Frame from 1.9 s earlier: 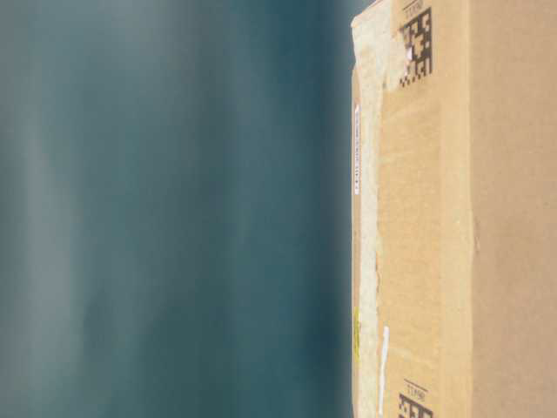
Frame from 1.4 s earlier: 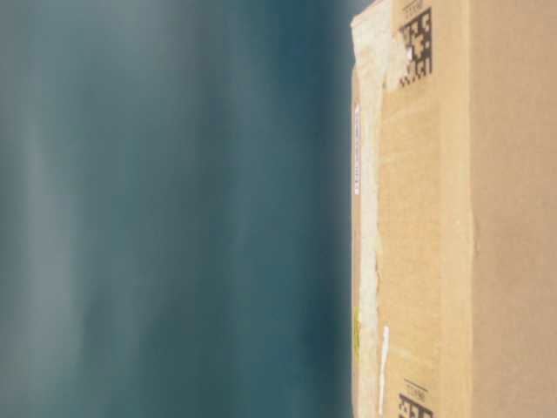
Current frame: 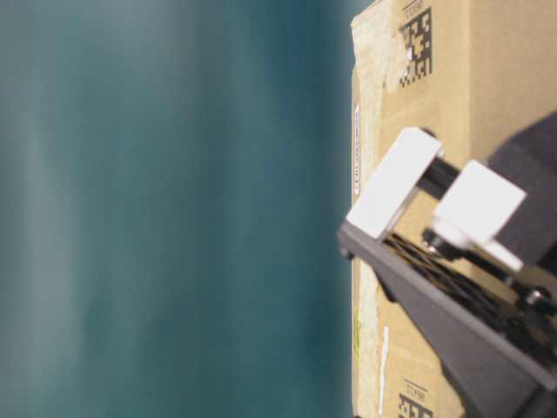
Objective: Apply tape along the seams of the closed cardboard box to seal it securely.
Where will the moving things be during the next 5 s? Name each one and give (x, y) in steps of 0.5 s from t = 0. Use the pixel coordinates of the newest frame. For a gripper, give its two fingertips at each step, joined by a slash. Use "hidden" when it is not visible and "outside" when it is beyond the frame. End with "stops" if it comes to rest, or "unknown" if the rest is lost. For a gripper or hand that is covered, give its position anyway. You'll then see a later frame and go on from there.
strip of brown packing tape: hidden hidden hidden (378, 61) (284, 149) (310, 205) (345, 231) (358, 243) (360, 242) (363, 246) (365, 242)
left gripper: outside outside outside (290, 98)/(302, 104) (216, 175)/(226, 180) (260, 224)/(268, 231) (323, 266)/(328, 278) (346, 292)/(351, 302) (349, 295)/(354, 305) (355, 299)/(359, 310) (364, 296)/(367, 308)

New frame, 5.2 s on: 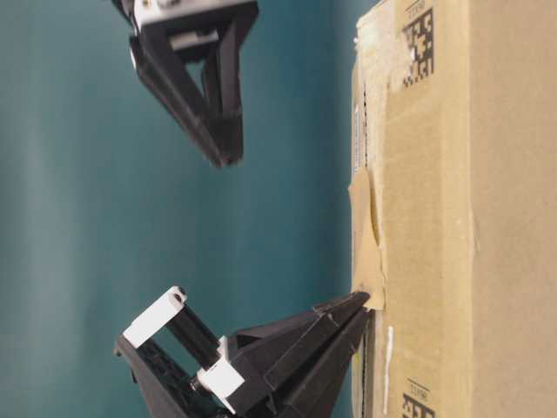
strip of brown packing tape: (366, 241) (370, 243) (373, 244) (376, 246) (379, 245) (380, 253) (382, 253) (386, 252) (389, 251) (382, 251) (374, 249)
left gripper: (367, 294)/(370, 307) (369, 294)/(371, 307) (370, 294)/(373, 307) (372, 294)/(374, 307) (370, 293)/(373, 304) (338, 253)/(389, 324) (334, 252)/(383, 322) (341, 263)/(389, 331) (348, 275)/(396, 341) (268, 258)/(330, 312) (200, 264)/(230, 279)
right gripper: (233, 163)/(219, 165) (281, 190)/(265, 191) (328, 217)/(311, 217) (376, 245)/(357, 243) (381, 241)/(363, 239) (386, 239)/(366, 238) (389, 234)/(370, 233) (392, 231)/(373, 230) (395, 228)/(376, 227) (384, 202)/(365, 203) (262, 188)/(255, 190)

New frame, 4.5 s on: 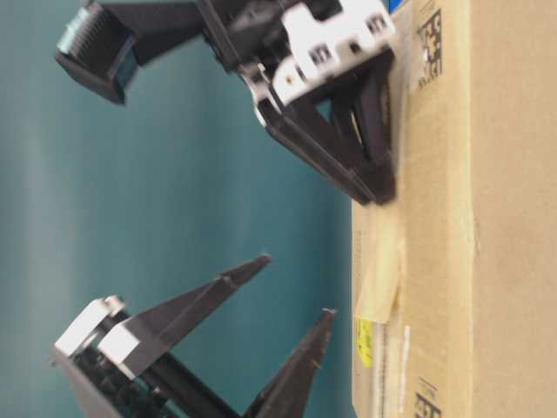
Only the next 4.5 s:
strip of brown packing tape: (382, 251) (374, 249) (383, 250) (391, 250) (393, 252) (379, 252) (380, 252) (397, 251) (397, 251) (383, 251)
left gripper: (268, 258)/(331, 313) (199, 264)/(230, 279) (272, 261)/(295, 273) (345, 259)/(359, 267) (386, 289)/(394, 294) (346, 271)/(355, 277) (368, 245)/(380, 252) (396, 277)/(405, 282) (380, 313)/(391, 318) (320, 314)/(332, 320)
right gripper: (385, 202)/(366, 203) (262, 188)/(255, 190) (310, 215)/(303, 217) (358, 241)/(350, 244) (391, 232)/(385, 233) (351, 200)/(344, 201) (364, 251)/(355, 253) (400, 241)/(393, 243) (388, 197)/(380, 199) (322, 170)/(312, 172)

